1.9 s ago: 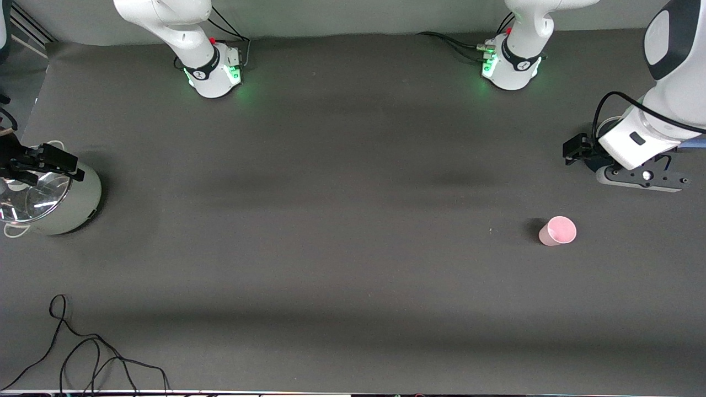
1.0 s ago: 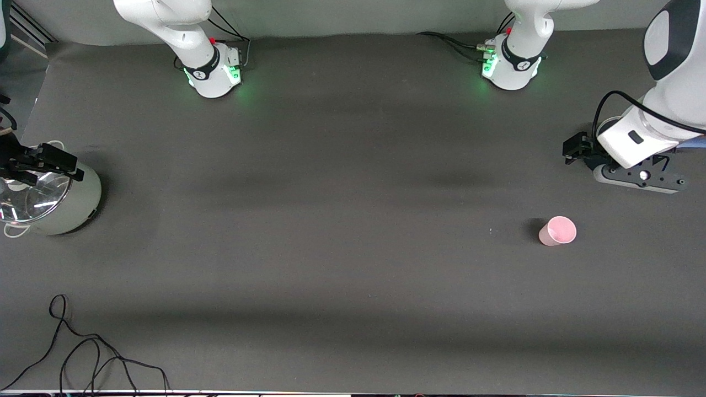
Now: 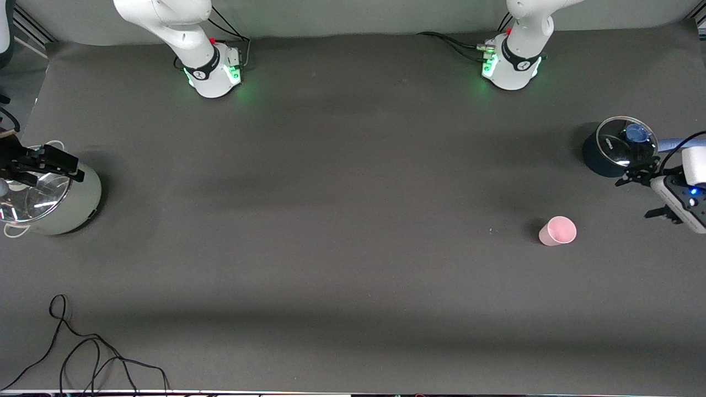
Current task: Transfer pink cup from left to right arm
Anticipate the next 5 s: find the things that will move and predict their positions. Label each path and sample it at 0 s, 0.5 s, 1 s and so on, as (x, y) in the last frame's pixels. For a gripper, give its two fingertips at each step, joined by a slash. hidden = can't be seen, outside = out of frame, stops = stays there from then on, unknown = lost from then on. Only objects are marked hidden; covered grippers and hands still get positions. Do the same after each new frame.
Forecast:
pink cup: (558, 230) (558, 230) (558, 230) (556, 230) (553, 231) (543, 235) (515, 244) (451, 266) (386, 265) (323, 248) (280, 218)
robot's left gripper: (619, 183)/(646, 212) (594, 203)/(607, 233) (573, 210)/(582, 240) (559, 214)/(566, 243) (543, 219)/(548, 248) (533, 228)/(536, 249) (506, 235)/(509, 256) (438, 256)/(443, 280) (365, 269)/(376, 294) (305, 250)/(321, 273) (265, 214)/(283, 236)

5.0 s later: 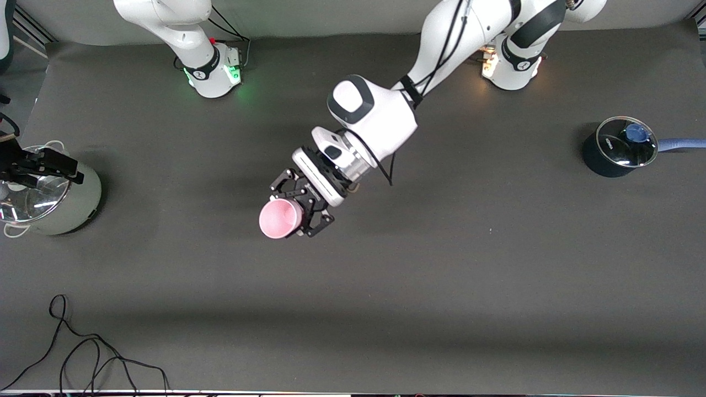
robot's right gripper: (37, 183)/(80, 180) (37, 184)/(80, 181) (79, 212)/(121, 203) (144, 240)/(187, 228) (200, 236)/(242, 230) (205, 234)/(247, 229) (229, 226)/(269, 229) (247, 219)/(286, 223) (251, 214)/(289, 218) (261, 210)/(283, 212) (272, 210)/(274, 210)

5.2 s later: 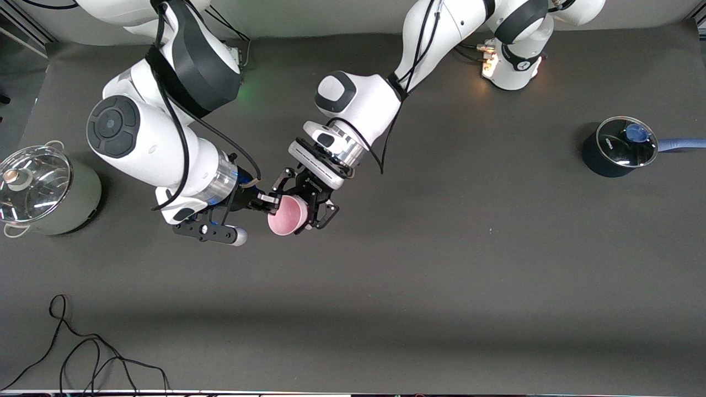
pink cup: (289, 215) (286, 215) (272, 222) (200, 230) (128, 238) (75, 247) (106, 258) (117, 262) (124, 264) (131, 267) (131, 267)
robot's left gripper: (273, 217)/(294, 235) (271, 212)/(301, 237) (274, 215)/(305, 240) (306, 242)/(333, 270) (377, 255)/(397, 292) (484, 201)/(496, 243) (571, 134)/(605, 169) (555, 144)/(602, 148) (551, 165)/(593, 167) (545, 170)/(587, 172) (541, 168)/(584, 171)
robot's right gripper: (272, 210)/(274, 210) (267, 212)/(269, 212) (254, 219)/(256, 220) (204, 242)/(206, 242) (123, 257)/(125, 257) (47, 254)/(49, 252) (85, 266)/(86, 265) (113, 272)/(114, 271) (113, 275)/(122, 270) (81, 267)/(109, 252) (30, 207)/(67, 193)

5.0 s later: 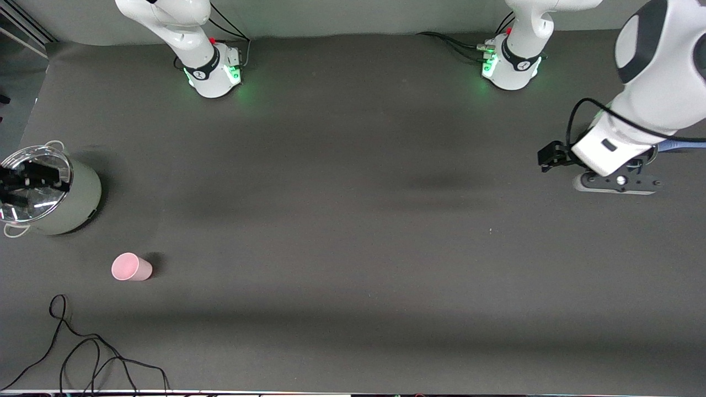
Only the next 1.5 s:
robot's left gripper: (544, 168)/(587, 170) (558, 170)/(602, 175) stops
robot's right gripper: (28, 202)/(67, 189) (43, 172)/(84, 164) (45, 173)/(87, 172) (43, 178)/(85, 178)

